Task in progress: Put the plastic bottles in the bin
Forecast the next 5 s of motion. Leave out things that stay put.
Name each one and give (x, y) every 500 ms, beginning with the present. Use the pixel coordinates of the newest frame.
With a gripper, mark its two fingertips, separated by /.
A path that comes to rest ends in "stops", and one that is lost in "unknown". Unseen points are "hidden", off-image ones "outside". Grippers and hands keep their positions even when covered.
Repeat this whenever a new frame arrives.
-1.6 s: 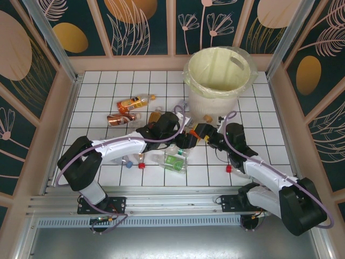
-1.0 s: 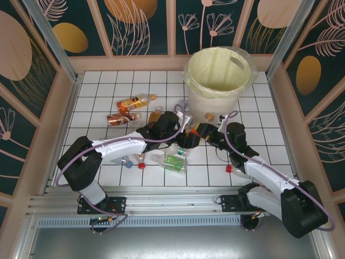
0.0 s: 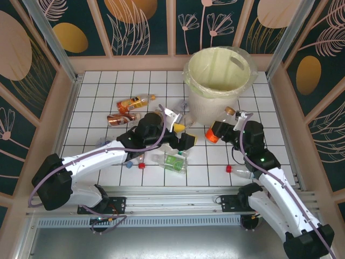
orange-label bottle with tan cap: (220, 125) (221, 102) (222, 80) (223, 68) (225, 59) (219, 70) hidden hidden hidden hidden hidden
robot's left gripper: (185, 128)/(197, 137) (183, 109)/(198, 119) (181, 106)/(196, 117) (180, 105)/(194, 118) (178, 108)/(193, 121) (176, 109)/(192, 121) (178, 112)/(193, 124) (176, 113)/(192, 125) (169, 117)/(185, 130) (157, 122)/(172, 137) (146, 122)/(161, 139)
robot's right gripper: (214, 123)/(223, 125) (217, 113)/(227, 112) (215, 84)/(226, 83) (217, 55)/(230, 55) (220, 57)/(232, 58) (214, 69)/(226, 70) (213, 74)/(226, 76) (213, 74)/(227, 75) (220, 67)/(235, 67) (194, 105)/(206, 100) (175, 142)/(186, 134)

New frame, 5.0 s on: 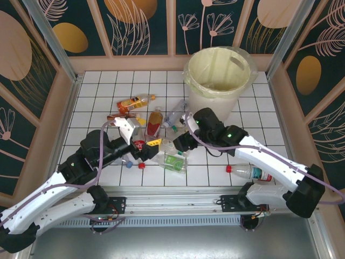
clear bottle with lime-green label: (171, 163) (171, 163) (171, 163) (171, 163) (171, 163) (171, 163) (170, 163) (169, 151) (174, 124) (189, 94) (207, 65)
robot's left gripper: (146, 122)/(161, 139) (144, 121)/(159, 138) (142, 122)/(158, 138) (139, 125)/(156, 139) (140, 132)/(155, 143) (140, 141)/(155, 151) (139, 142)/(154, 152) (146, 139)/(159, 152) (159, 121)/(173, 135) (169, 112)/(182, 127) (174, 115)/(186, 130)
robot's right gripper: (175, 142)/(186, 134) (169, 162)/(179, 151) (167, 166)/(176, 154) (167, 166)/(176, 155) (170, 168)/(178, 157) (171, 169)/(179, 158) (172, 169)/(179, 159) (169, 161)/(176, 153) (170, 134)/(178, 129) (183, 91)/(193, 85) (202, 62)/(215, 59)

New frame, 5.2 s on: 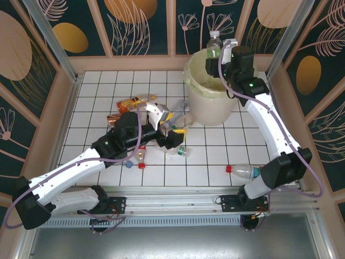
clear bottle with lime-green label: (214, 53) (218, 61) (220, 77) (220, 86) stops
clear bottle with dark green neck band: (171, 147) (171, 147) (171, 147) (171, 147) (171, 147) (171, 148) (171, 152) (169, 154) (170, 154) (170, 154) (180, 141)
robot's left gripper: (173, 116)/(186, 131) (175, 117)/(188, 131) (175, 118)/(188, 132) (170, 122)/(185, 136) (171, 127)/(184, 141) (171, 138)/(179, 155) (169, 141)/(176, 157) (164, 147)/(173, 161) (166, 150)/(174, 161) (166, 154)/(173, 162) (174, 142)/(182, 149)
robot's right gripper: (210, 61)/(222, 59) (215, 69)/(227, 69) (213, 71)/(227, 71) (214, 69)/(228, 69) (205, 97)/(219, 92) (210, 127)/(223, 122) (211, 132)/(223, 126) (210, 133)/(223, 128) (210, 134)/(223, 128) (210, 134)/(222, 128) (207, 139)/(220, 129)

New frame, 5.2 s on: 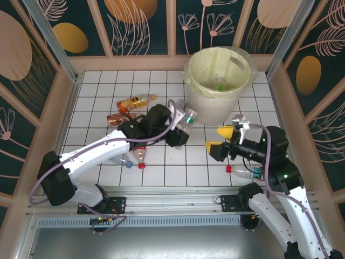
clear bottle with dark green neck band: (184, 129) (196, 84) (216, 52) (217, 61) (218, 66) (217, 70) (210, 85) hidden (207, 86) stops
robot's left gripper: (179, 130)/(187, 136) (193, 87)/(202, 92) (211, 54)/(221, 59) (211, 62)/(221, 66) (211, 67)/(221, 71) (212, 66)/(224, 71) (210, 65)/(227, 72) (207, 62)/(224, 72) (187, 80)/(203, 95) (174, 109)/(185, 125) (169, 117)/(180, 135)
robot's right gripper: (206, 143)/(216, 131) (214, 138)/(227, 124) (228, 123)/(245, 116) (232, 120)/(250, 116) (232, 120)/(250, 117) (228, 118)/(245, 115) (226, 121)/(243, 118) (224, 121)/(242, 120) (227, 121)/(245, 128) (234, 132)/(249, 147) (245, 146)/(258, 164)

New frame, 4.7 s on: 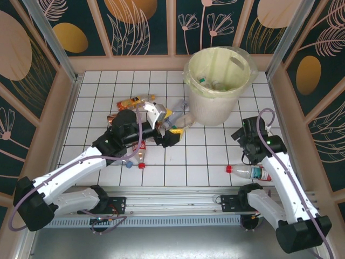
red-capped water bottle with red and teal label: (253, 172) (253, 172) (253, 172) (251, 169) (245, 161) (238, 152) (238, 142) (247, 127) (256, 113) (263, 86) (247, 58)
robot's left gripper: (172, 113)/(183, 130) (169, 117)/(179, 135) (168, 119)/(179, 137) (168, 119)/(178, 137) (168, 120)/(178, 137) (169, 121)/(180, 138) (172, 123)/(181, 139) (176, 121)/(185, 136) (181, 119)/(189, 132) (183, 115)/(192, 128) (182, 113)/(191, 126)
robot's right gripper: (239, 137)/(252, 154) (246, 151)/(258, 169) (244, 159)/(256, 176) (243, 159)/(255, 175) (241, 151)/(251, 165) (234, 137)/(246, 148) (233, 137)/(243, 144) (240, 124)/(251, 132) (256, 103)/(267, 110) (270, 74)/(284, 80) (245, 49)/(259, 50)

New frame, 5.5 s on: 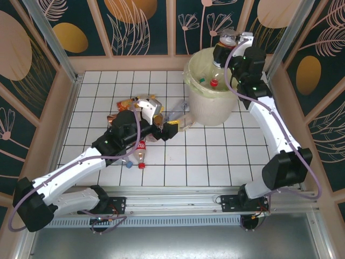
red-capped water bottle with red and teal label: (222, 57) (215, 71) (202, 78) stops
bottle with red and gold label and white cap: (154, 125) (154, 125) (154, 125) (154, 125) (154, 125) (154, 125) (155, 126) (156, 126) (158, 122) (168, 127) (177, 132)
robot's left gripper: (164, 109)/(179, 121) (149, 112)/(168, 123) (146, 114)/(165, 124) (144, 115)/(163, 123) (139, 124)/(159, 129) (142, 124)/(159, 127) (144, 128)/(159, 132) (147, 130)/(159, 133) (148, 129)/(159, 131) (161, 138)/(170, 140) (169, 138)/(177, 142)
robot's right gripper: (218, 45)/(230, 46) (210, 60)/(222, 62) (210, 60)/(223, 63) (211, 61)/(229, 64) (208, 80)/(228, 76) (187, 122)/(202, 117) (187, 131)/(202, 127) (187, 133)/(201, 131) (185, 127)/(197, 130) (177, 123)/(187, 128) (172, 123)/(180, 127)

